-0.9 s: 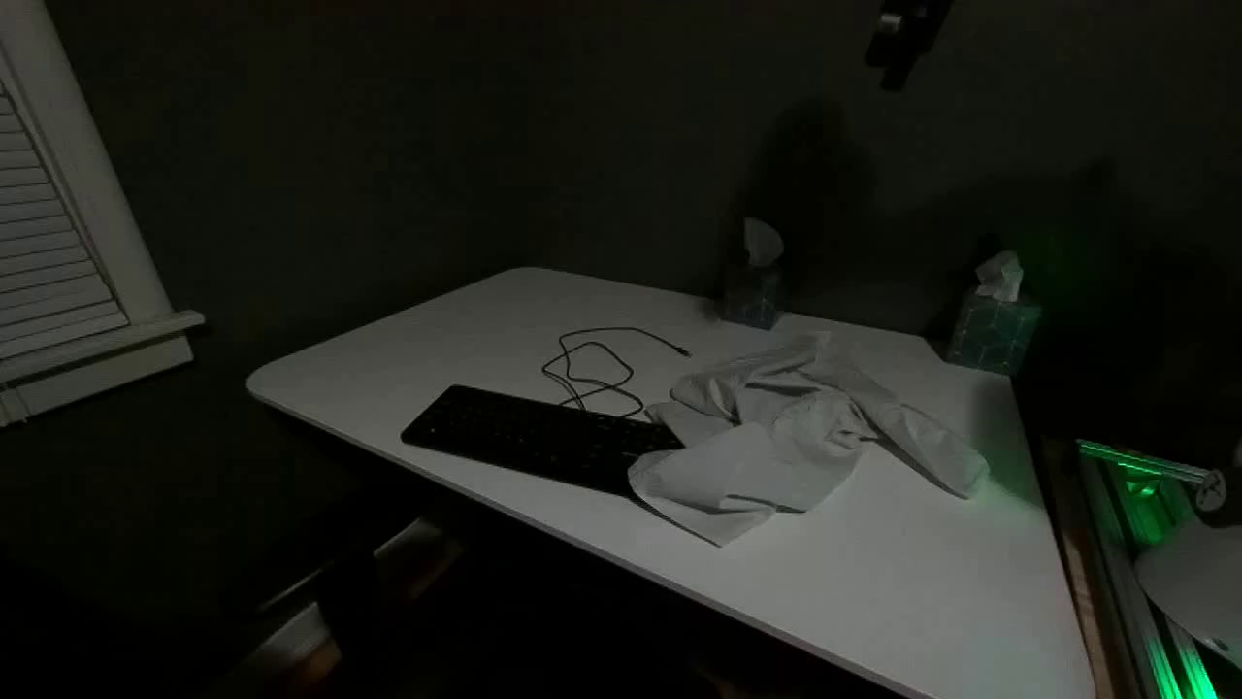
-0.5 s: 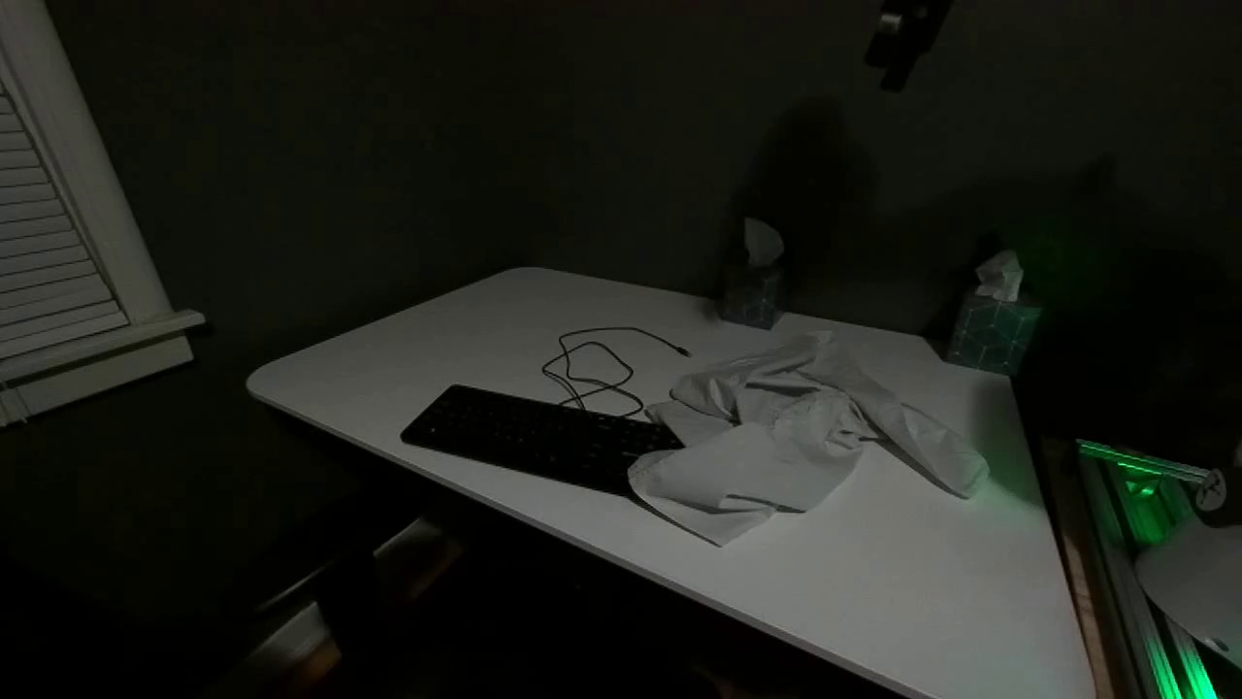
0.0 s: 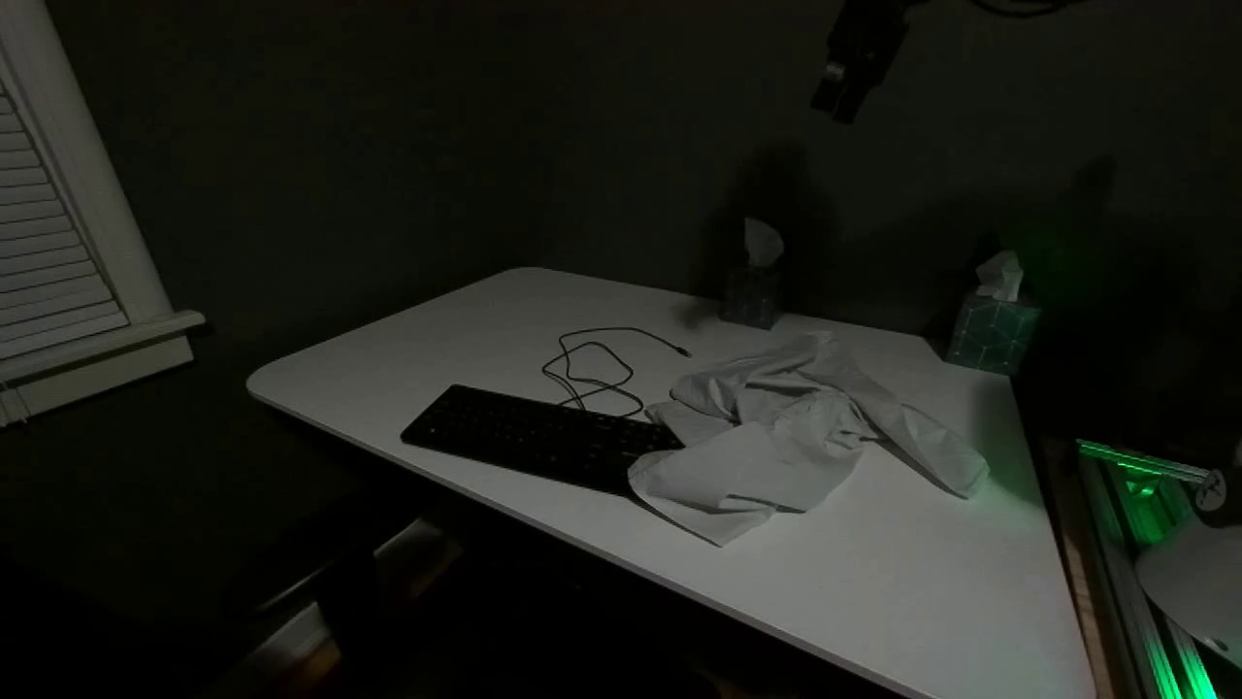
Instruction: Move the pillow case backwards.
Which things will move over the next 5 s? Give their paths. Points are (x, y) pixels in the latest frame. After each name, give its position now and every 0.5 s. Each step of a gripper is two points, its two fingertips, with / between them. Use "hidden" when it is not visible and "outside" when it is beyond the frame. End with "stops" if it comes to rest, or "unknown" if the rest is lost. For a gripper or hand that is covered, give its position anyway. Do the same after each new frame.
white pillow case: (792, 433) (792, 433) (792, 433) (792, 433) (792, 434) (796, 431) (805, 400) (815, 370) (834, 334) (862, 294) (876, 303)
gripper: (839, 125)/(821, 115) (798, 245)/(786, 261) (770, 325)/(760, 360) (778, 365)/(772, 406) (772, 391)/(763, 430) (772, 429)/(767, 446) (771, 410)/(770, 411) (808, 309)/(807, 309) (876, 180)/(875, 181) (920, 138)/(918, 139) (914, 219)/(912, 220)

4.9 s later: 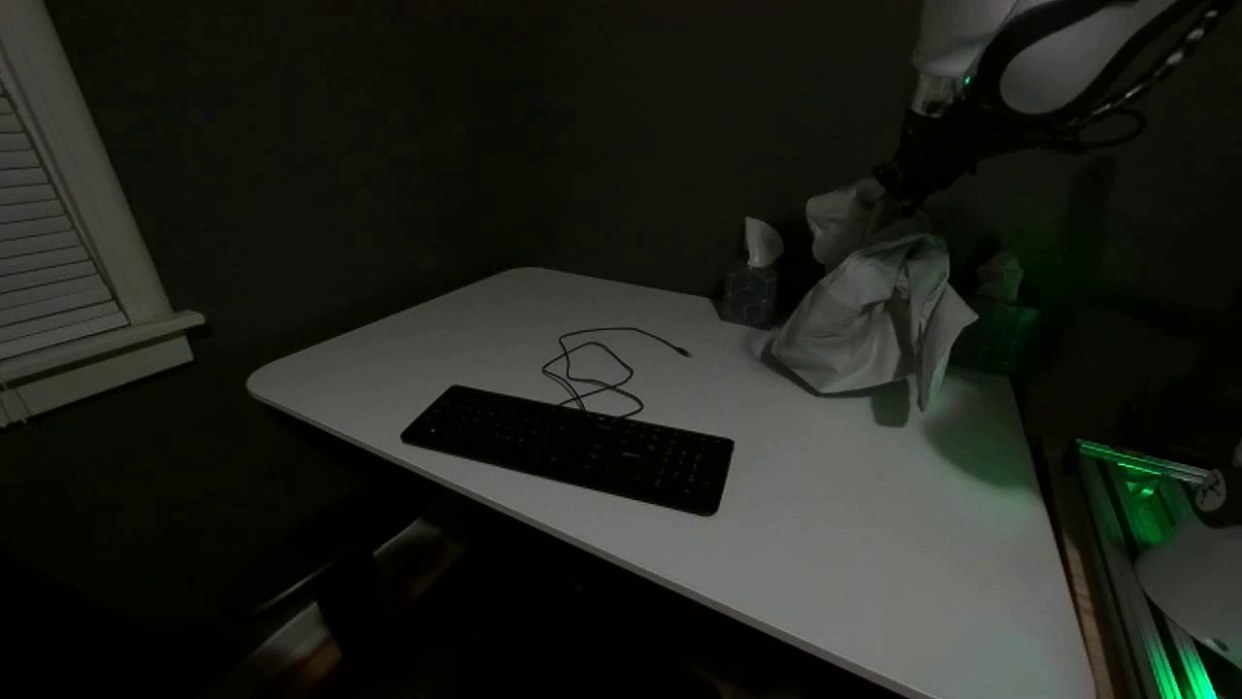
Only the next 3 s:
gripper: (912, 212)/(909, 213) (921, 245)/(919, 246) (914, 236)/(911, 237) (899, 188)/(897, 188) (910, 212)/(887, 213) (917, 229)/(865, 238) (921, 243)/(864, 254)

